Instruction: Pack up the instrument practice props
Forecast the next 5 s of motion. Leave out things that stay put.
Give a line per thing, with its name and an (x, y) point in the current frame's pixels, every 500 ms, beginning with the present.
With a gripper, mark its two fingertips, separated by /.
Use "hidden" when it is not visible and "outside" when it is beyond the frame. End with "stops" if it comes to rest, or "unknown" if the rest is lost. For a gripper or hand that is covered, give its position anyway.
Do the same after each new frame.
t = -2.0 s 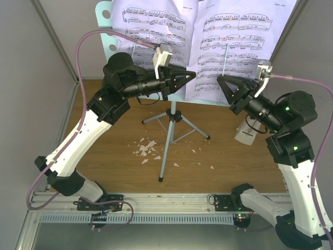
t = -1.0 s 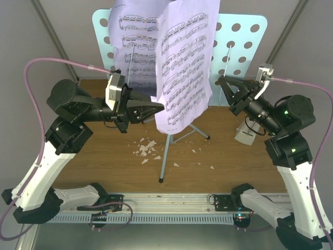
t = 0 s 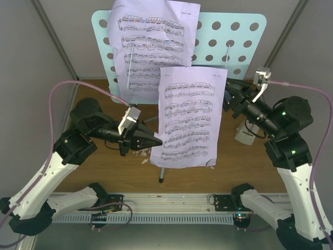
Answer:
lavender sheet music page: (189, 117) (185, 133) (182, 138) (179, 143) (166, 141) (148, 136) (130, 136) (116, 131) (109, 127) (107, 128) (106, 129)
robot's left gripper: (162, 142)/(162, 142) (161, 150)/(161, 150) (163, 147)/(163, 147) (160, 148)/(160, 148) (145, 148)/(145, 148) (132, 145)/(132, 145) (119, 143)/(119, 143) (107, 139)/(107, 139) (100, 137)/(101, 136) (87, 136)/(100, 125) (71, 117)/(88, 108)
robot's right gripper: (216, 85)/(223, 80) (222, 95)/(236, 83) (223, 97)/(238, 86) (222, 97)/(239, 87) (227, 100)/(247, 97) (222, 108)/(243, 107) (222, 110)/(244, 110) (222, 111)/(244, 111) (223, 112)/(245, 113) (223, 115)/(245, 117) (210, 126)/(227, 124)

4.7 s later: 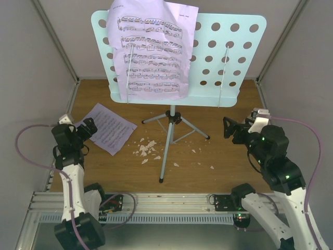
creased lavender sheet music page: (151, 50) (151, 50) (151, 50) (156, 51) (162, 52) (164, 50) (165, 49) (165, 49) (164, 49) (166, 49) (167, 49)
light blue music stand: (178, 77) (178, 77) (178, 77) (181, 77) (185, 78) (188, 77) stops
robot's left gripper: (76, 129)/(91, 119) (68, 101)/(88, 96) (88, 102)/(106, 102) (95, 99)/(112, 103) (116, 94)/(129, 100) (128, 97)/(142, 104) (114, 95)/(133, 104) (122, 93)/(133, 107) (133, 82)/(141, 95) (140, 73)/(146, 82) (145, 74)/(145, 74)
robot's right gripper: (224, 118)/(245, 120) (200, 137)/(213, 135) (167, 160)/(179, 150) (155, 152)/(168, 136) (173, 114)/(192, 99) (174, 101)/(193, 88) (186, 98)/(205, 84) (181, 82)/(200, 69) (187, 71)/(202, 63) (184, 61)/(195, 55) (188, 55)/(189, 55)

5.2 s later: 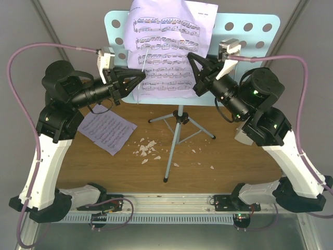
creased lavender sheet music page: (168, 49) (220, 45) (239, 60) (237, 82) (206, 107) (177, 127) (176, 127) (174, 128) (169, 126) (153, 129) (129, 126)
robot's left gripper: (145, 74)/(145, 75) (144, 73)/(145, 74) (142, 70)/(146, 74) (129, 93)/(138, 111) (146, 121)/(145, 142) (147, 129)/(142, 153) (150, 131)/(146, 149) (152, 132)/(152, 137) (152, 132)/(152, 132) (146, 140)/(146, 140) (118, 131)/(118, 131)
robot's right gripper: (191, 54)/(191, 54) (219, 55)/(220, 55) (289, 71)/(289, 70) (240, 108)/(240, 107) (197, 129)/(197, 128) (196, 126)/(197, 126) (196, 127)/(196, 126) (193, 128)/(193, 128) (191, 132)/(194, 125) (190, 139)/(201, 123) (197, 137)/(212, 124)

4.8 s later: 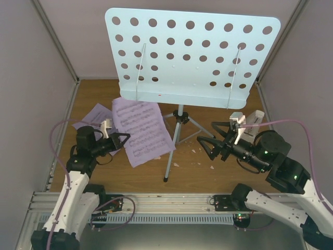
creased lavender sheet music page: (143, 132) (114, 122) (107, 128) (102, 134) (102, 137) stops
robot's left gripper: (129, 135)/(129, 135) (103, 132)/(103, 132) (97, 141)/(97, 140) (95, 147)/(100, 136) (82, 145)/(91, 131) (87, 134)/(97, 125) (149, 127)/(156, 133) (165, 128)/(168, 138) (173, 131)/(175, 140) (179, 135)/(180, 140) (179, 137)/(180, 139)
robot's right gripper: (198, 137)/(211, 124) (198, 136)/(213, 125) (200, 137)/(215, 126) (210, 134)/(227, 126) (200, 139)/(217, 130) (197, 145)/(211, 140) (186, 141)/(195, 140) (190, 129)/(194, 130) (186, 126)/(189, 128) (185, 120)/(187, 121) (186, 120)/(187, 120)

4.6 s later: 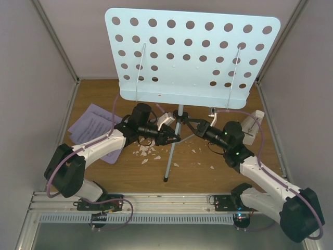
robot's right gripper: (186, 120)/(187, 120) (187, 120)/(188, 120) (187, 121)/(189, 119) (185, 119)/(190, 115) (191, 130)/(208, 120) (195, 131)/(204, 131) (188, 122)/(191, 128) (187, 116)/(187, 124) (187, 115)/(186, 121) stops

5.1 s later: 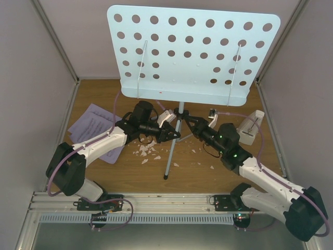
robot's right gripper: (185, 116)/(187, 119) (187, 115)/(194, 117) (197, 121)/(202, 128) (193, 118)/(194, 130) (189, 113)/(189, 122) (187, 114)/(186, 121) (187, 117)/(187, 119) (187, 117)/(188, 118) (187, 118)/(189, 118) (196, 124)/(205, 121) (196, 110)/(201, 105)

